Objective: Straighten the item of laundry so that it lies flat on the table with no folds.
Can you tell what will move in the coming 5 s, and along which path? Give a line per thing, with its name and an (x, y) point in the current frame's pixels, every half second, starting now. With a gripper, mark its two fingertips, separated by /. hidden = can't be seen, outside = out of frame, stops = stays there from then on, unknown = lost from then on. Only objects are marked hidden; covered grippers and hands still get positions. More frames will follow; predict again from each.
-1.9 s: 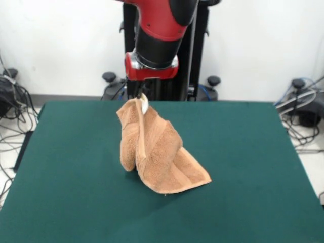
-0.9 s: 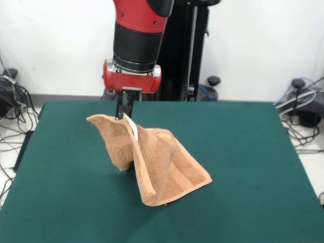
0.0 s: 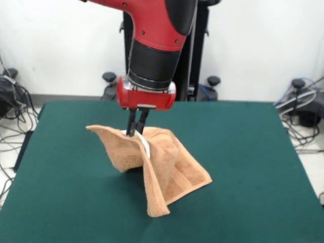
peach towel: (149, 164) (144, 172) (140, 176) (138, 178) (139, 179) (139, 180) (138, 181) (135, 187) (133, 191) stops
gripper: (137, 135)/(137, 135) (123, 144)/(123, 144) (115, 149)/(115, 149) (108, 155)/(108, 155) (110, 157)/(110, 157) (110, 157)/(110, 157) (110, 157)/(110, 157) (119, 157)/(97, 156) (106, 156)/(99, 156) (102, 157)/(102, 157) (103, 175)/(103, 175)

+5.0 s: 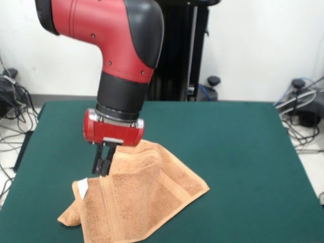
gripper: (103, 172)/(103, 172) (102, 187)/(102, 187) (103, 187)/(103, 187) (99, 189)/(99, 189) (87, 200)/(87, 200) (83, 210)/(83, 210) (80, 227)/(80, 227) (72, 229)/(72, 229) (71, 228)/(71, 228) (76, 231)/(76, 231) (102, 241)/(102, 241)

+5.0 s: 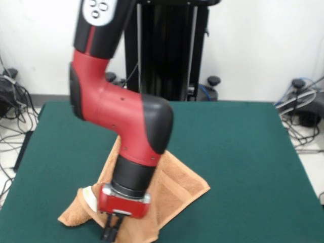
gripper: (105, 242)/(105, 242) outside outside (113, 222)/(113, 222) (115, 186)/(115, 186) (105, 191)/(105, 191) (106, 191)/(106, 191) (119, 189)/(119, 189) (120, 184)/(120, 184) (115, 180)/(115, 180) (121, 179)/(121, 179)

